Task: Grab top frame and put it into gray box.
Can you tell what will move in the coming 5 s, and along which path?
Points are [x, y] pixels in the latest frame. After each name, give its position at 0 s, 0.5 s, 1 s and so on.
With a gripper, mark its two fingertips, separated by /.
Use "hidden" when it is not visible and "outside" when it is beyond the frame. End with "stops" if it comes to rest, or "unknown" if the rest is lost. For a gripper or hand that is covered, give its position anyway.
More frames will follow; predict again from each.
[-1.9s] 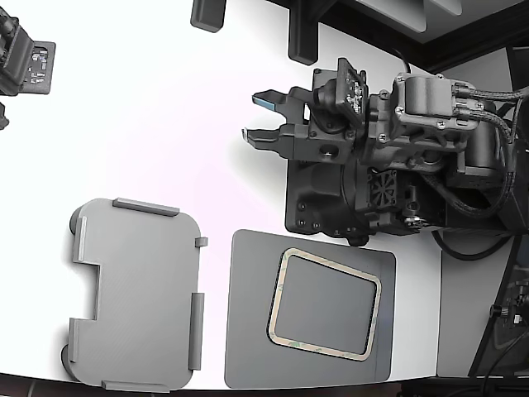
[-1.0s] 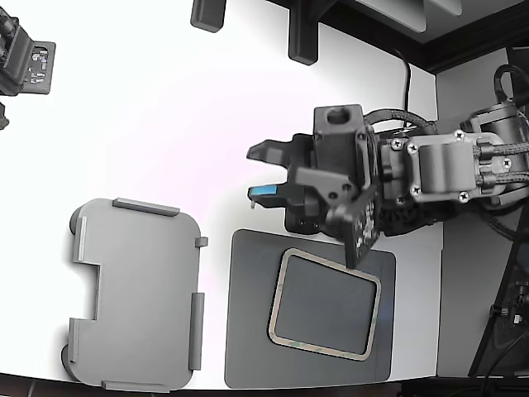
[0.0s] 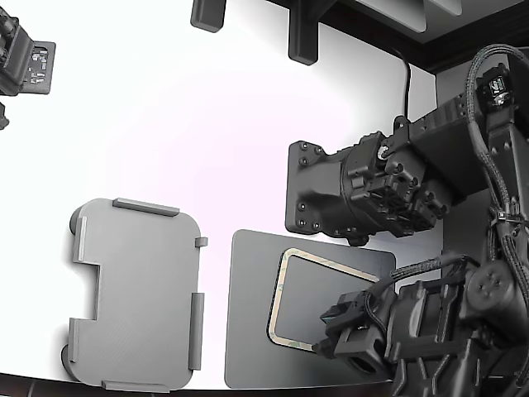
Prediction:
rectangular frame with tan adhesive backing: [325, 306] [325, 306] [325, 306] [325, 306] [325, 306] [325, 306] [325, 306] [327, 305] [325, 312] [310, 323] [270, 335]
black robot gripper: [313, 348]/[322, 317] [324, 372]/[329, 341] [333, 375]/[338, 346] [335, 373]/[340, 346] [337, 371]/[342, 346] [338, 369]/[342, 346] [335, 367]/[339, 346] [334, 363]/[338, 348] [332, 371]/[335, 361] [309, 386]/[310, 375] [260, 350]/[259, 337]

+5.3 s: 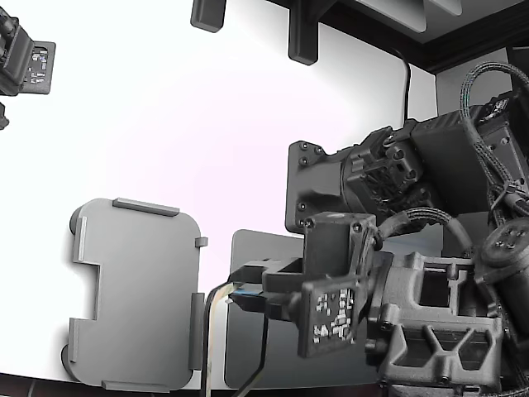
rectangular frame with tan adhesive backing: [235, 351] [201, 334] [168, 318] [142, 303] [141, 299] stops
black robot gripper: [229, 295]/[229, 281] [215, 288]/[216, 276] [202, 280]/[203, 272] [191, 272]/[193, 266] [190, 268]/[191, 263] [189, 265]/[190, 260] [189, 263]/[191, 258] [190, 262]/[192, 257] [188, 263]/[190, 258] stops

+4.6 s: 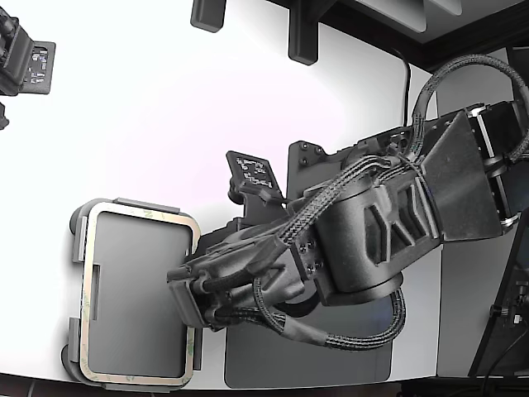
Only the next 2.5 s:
black robot gripper: [186, 263]/[188, 258] [184, 264]/[186, 256] [181, 270]/[183, 254] [205, 213]/[203, 214] [229, 155]/[223, 175] [253, 98]/[243, 135]

